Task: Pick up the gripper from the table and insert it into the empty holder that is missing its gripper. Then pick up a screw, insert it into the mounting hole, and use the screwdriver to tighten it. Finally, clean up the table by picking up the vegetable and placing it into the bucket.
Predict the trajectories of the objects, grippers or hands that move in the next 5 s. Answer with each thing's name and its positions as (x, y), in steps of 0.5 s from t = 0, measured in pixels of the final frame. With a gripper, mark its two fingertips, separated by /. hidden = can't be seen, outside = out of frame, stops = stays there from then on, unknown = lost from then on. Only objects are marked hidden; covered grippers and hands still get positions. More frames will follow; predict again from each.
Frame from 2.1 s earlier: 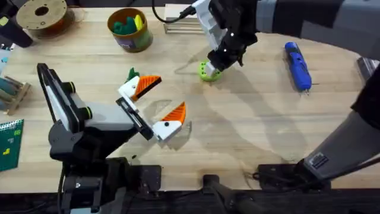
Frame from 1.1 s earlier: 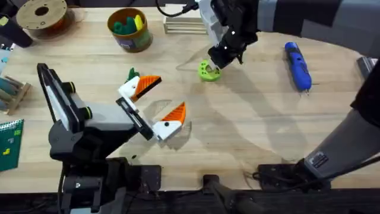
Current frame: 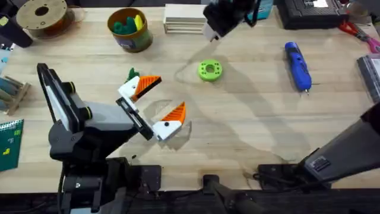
right gripper: (210, 40)/(213, 39) (181, 45)/(183, 44) (163, 58)/(165, 56) (147, 72)/(150, 70) (132, 86)/(135, 84) stops

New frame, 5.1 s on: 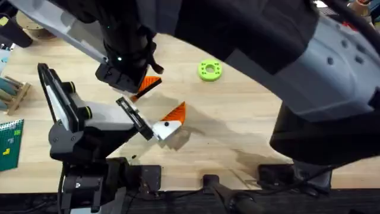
right gripper: (131, 89)/(135, 86) (129, 96)/(145, 77) (146, 78)/(170, 52) (166, 60)/(194, 31) (199, 54)/(223, 36) (241, 64)/(271, 55) (274, 59)/(310, 59) (284, 57)/(316, 58) (281, 62)/(309, 62) (281, 63)/(306, 62) (286, 63)/(305, 62)

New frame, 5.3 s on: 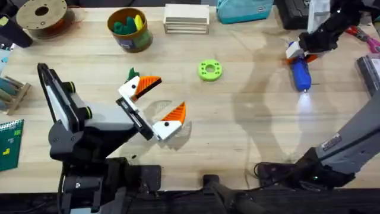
blue electric screwdriver: (299, 67) (297, 68) (296, 42) (241, 26) (187, 12) (153, 14) (126, 30) (107, 36) (99, 36) (97, 34) (95, 32)
right gripper: (289, 63)/(305, 62) (288, 64)/(305, 65) (287, 36)/(305, 37) (229, 10)/(247, 9) (172, 1)/(190, 0) (133, 1)/(151, 0) (98, 4)/(115, 0) (81, 22)/(97, 4) (75, 31)/(90, 6) (74, 32)/(88, 6) (74, 33)/(86, 5)

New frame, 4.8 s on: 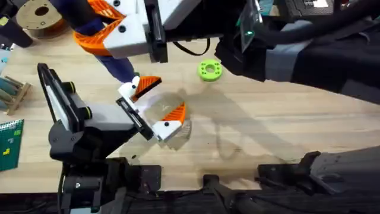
small black screw: (134, 87) (134, 87) (134, 87) (134, 87) (134, 87) (134, 87) (134, 87) (136, 89) (140, 94) (144, 99) (144, 99)
blue electric screwdriver: (95, 32) (94, 32) (93, 33) (93, 33) (93, 33) (93, 33) (93, 33) (92, 36) (91, 39) (90, 39) (90, 22)
left gripper: (161, 79)/(185, 102) (161, 79)/(185, 102) (161, 79)/(185, 102) (161, 79)/(185, 102) (161, 79)/(185, 102) (161, 79)/(185, 102) (161, 79)/(185, 102) (163, 82)/(182, 99) (167, 86)/(176, 93) (171, 88)/(173, 90) (171, 88)/(173, 90)
right gripper: (74, 33)/(86, 5) (74, 33)/(86, 5) (75, 39)/(87, 7) (75, 40)/(88, 8) (76, 40)/(88, 9) (76, 40)/(88, 9) (76, 40)/(88, 9) (75, 41)/(88, 10) (74, 42)/(87, 13) (73, 42)/(85, 13) (55, 6)/(70, 0)

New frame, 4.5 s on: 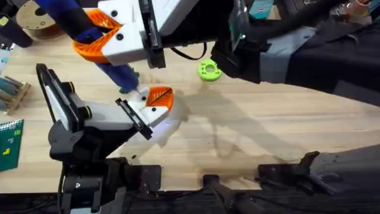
small black screw: (144, 99) (144, 99) (144, 99) (144, 99) (144, 99) (144, 99) (143, 97) (139, 93) (135, 89) (132, 86) hidden
blue electric screwdriver: (90, 39) (90, 22) (201, 11) (235, 23) (243, 40) stops
left gripper: (171, 88)/(173, 90) (171, 88)/(173, 90) (171, 88)/(173, 90) (171, 88)/(173, 90) (171, 88)/(173, 90) (171, 88)/(173, 90) (170, 87)/(174, 91) (166, 84)/(178, 95) (162, 80)/(182, 99) (153, 77)/(177, 99) (134, 73)/(158, 93)
right gripper: (73, 42)/(85, 13) (55, 6)/(70, 0) (188, 0)/(202, 0) (223, 26)/(232, 9) (232, 44)/(235, 30) (235, 51)/(236, 24) (236, 55)/(236, 20) outside outside outside outside

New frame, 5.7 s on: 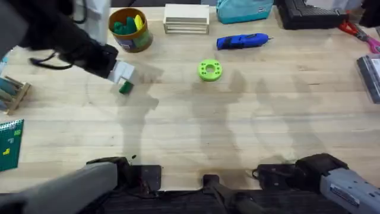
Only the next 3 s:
green toy vegetable bundle: (129, 81) (128, 82) (126, 83) (123, 72) (114, 14) (117, 14) (121, 23)
left gripper: (107, 67)/(131, 84) (114, 72)/(131, 84) (121, 78)/(131, 84) (125, 70)/(130, 72) (113, 12)/(119, 13) (116, 12)/(122, 14) (111, 19)/(131, 19)

